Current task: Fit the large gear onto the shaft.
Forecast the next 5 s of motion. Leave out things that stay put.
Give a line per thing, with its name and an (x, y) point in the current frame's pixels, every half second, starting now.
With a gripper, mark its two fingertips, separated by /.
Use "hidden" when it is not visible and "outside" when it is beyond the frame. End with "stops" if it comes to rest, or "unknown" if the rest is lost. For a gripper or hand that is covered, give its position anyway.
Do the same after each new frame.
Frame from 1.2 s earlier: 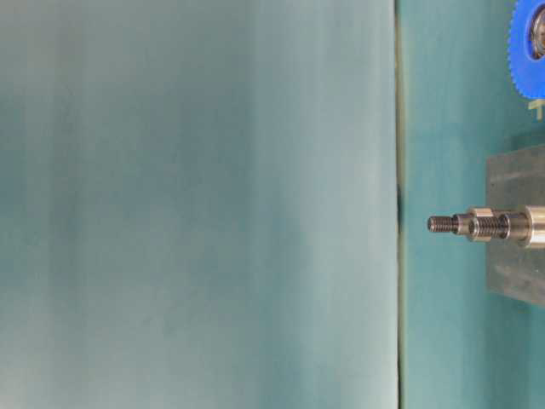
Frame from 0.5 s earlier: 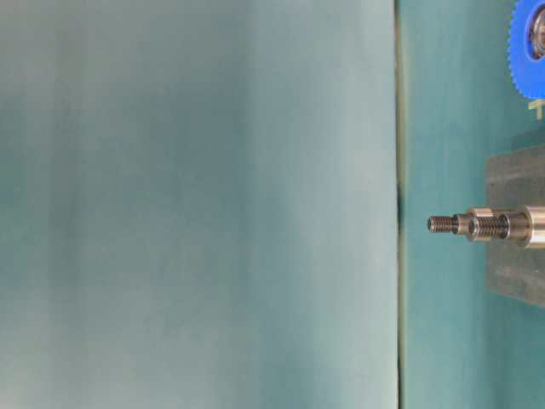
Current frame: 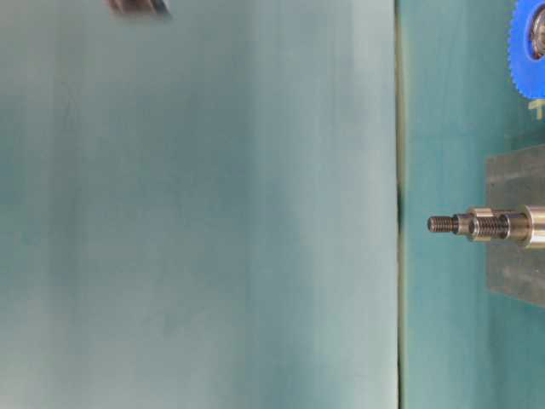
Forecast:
large blue gear: (543, 36) (543, 36) (543, 36) (543, 36) (543, 36) (496, 72) (464, 126) (438, 183) (420, 228) (438, 222) (455, 223)
robot's right gripper: outside (511, 21)/(468, 34) outside/(501, 42) outside/(513, 48) outside/(528, 43) (483, 80)/(463, 80) (410, 196)/(397, 186) (412, 226)/(399, 214) (409, 234)/(397, 221) (419, 229)/(405, 216) (425, 234)/(402, 213)

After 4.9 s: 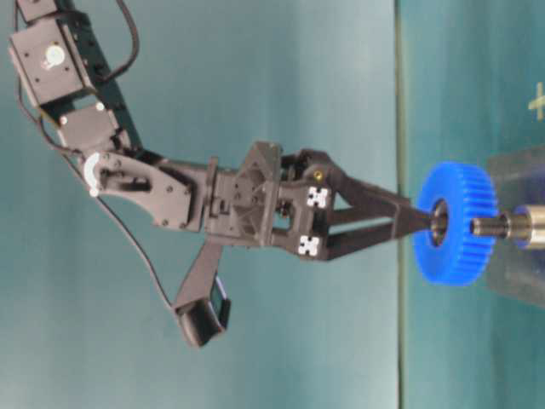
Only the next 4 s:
robot's right gripper: (424, 234)/(402, 213) (418, 240)/(396, 220) (453, 259)/(424, 237) (436, 251)/(410, 235) (429, 245)/(406, 230) (440, 243)/(417, 228) (443, 227)/(423, 212) (360, 243)/(354, 227) (360, 207)/(353, 198)

